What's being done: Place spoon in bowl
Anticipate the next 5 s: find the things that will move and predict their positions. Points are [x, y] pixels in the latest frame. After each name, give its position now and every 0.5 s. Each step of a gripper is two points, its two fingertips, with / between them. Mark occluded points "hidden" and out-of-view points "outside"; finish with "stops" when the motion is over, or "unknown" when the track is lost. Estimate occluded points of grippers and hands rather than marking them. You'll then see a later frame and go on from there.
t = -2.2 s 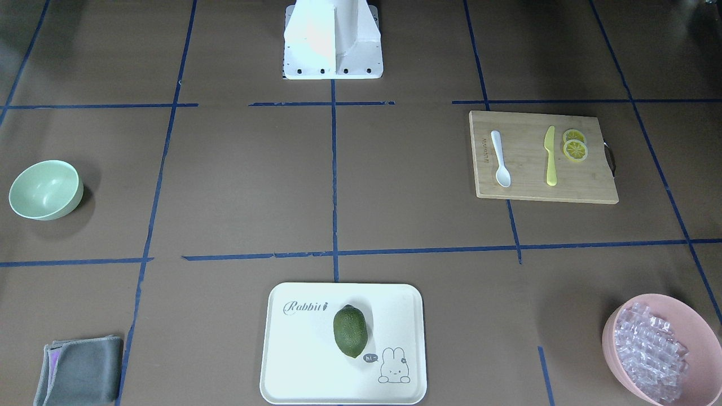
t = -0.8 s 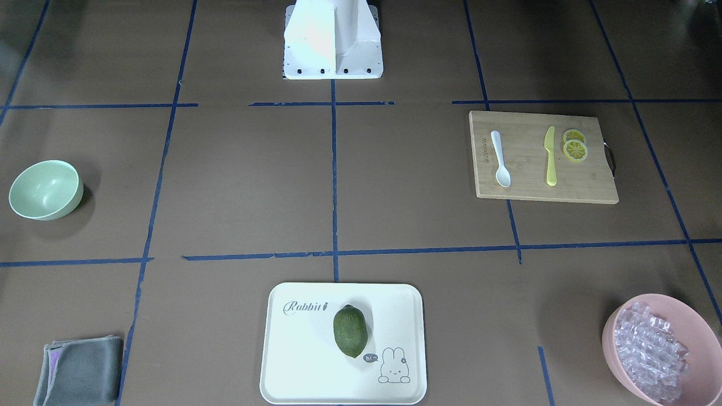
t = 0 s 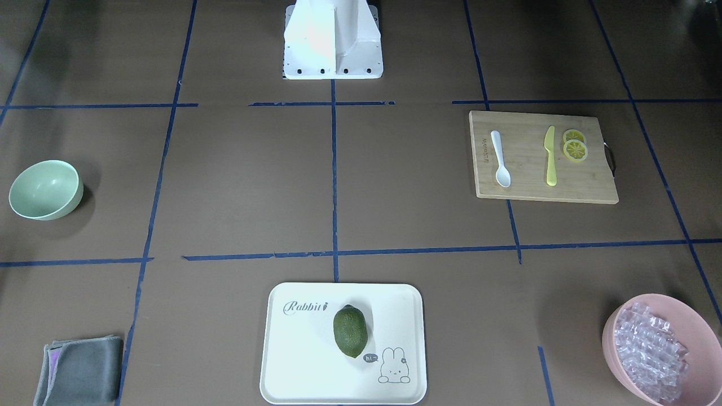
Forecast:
mint green bowl: [46, 189] [46, 189] [46, 189] [51, 187] [62, 183] [72, 178] [182, 170] [299, 166] [333, 169] [340, 174] [342, 176]
robot's right gripper: outside [13, 178]/outside [34, 189]/outside [33, 194]/[19, 194] [28, 189]/[26, 189] [50, 182]/[48, 182] [174, 162]/[172, 162] [291, 160]/[289, 160] [314, 175]/[312, 174] [319, 172]/[316, 172] [322, 174]/[309, 172]

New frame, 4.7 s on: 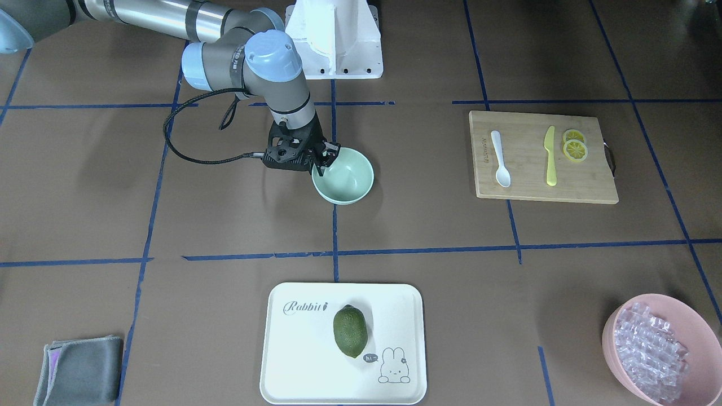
robot's left gripper: outside outside outside [691, 138]/[647, 133] [588, 145]/[548, 145] [529, 145]/[493, 146] [516, 150]/[482, 151] [513, 152]/[481, 154] [512, 155]/[482, 157] stops
robot's right gripper: [320, 172]/[314, 171] [324, 174]/[306, 172] [329, 169]/[290, 167] [288, 183]/[247, 178] [211, 187]/[161, 186] [115, 191]/[59, 196] [92, 190]/[36, 196] stops

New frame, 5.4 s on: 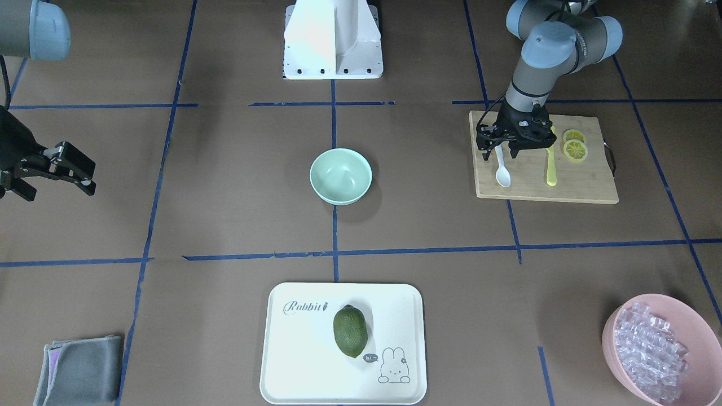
white plastic spoon: [500, 160] [500, 160] [501, 159] [490, 157] [443, 156] [379, 154] [342, 156] [340, 162] stops
robot's left gripper: [511, 157]/[485, 159] [508, 158]/[488, 160] [501, 159]/[494, 159] [500, 153]/[494, 153] [430, 150]/[424, 152] [354, 146]/[347, 148] [337, 148]/[330, 150] [339, 152]/[327, 155] [357, 145]/[320, 154] [448, 147]/[407, 150] [567, 157]/[523, 155]
robot's right gripper: [92, 190]/[36, 196] [92, 190]/[36, 196] [92, 190]/[36, 196] [91, 189]/[35, 195] [85, 190]/[29, 195] [81, 190]/[25, 195] [80, 190]/[24, 195] [79, 190]/[22, 195] [75, 190]/[18, 196] [6, 180]/outside outside

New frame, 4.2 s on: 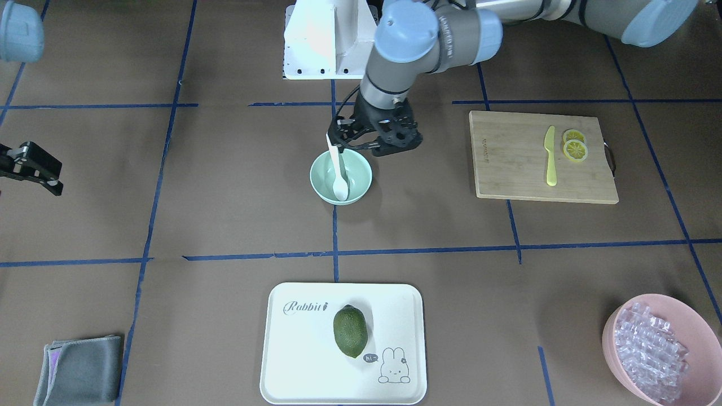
robot's left gripper: [378, 143]/[340, 151] [490, 151]/[448, 152] [605, 161]/[561, 157] [678, 167]/[633, 162] outside/[719, 166] outside outside stops
robot's right gripper: [59, 190]/[1, 197] outside outside outside outside outside outside outside outside outside outside

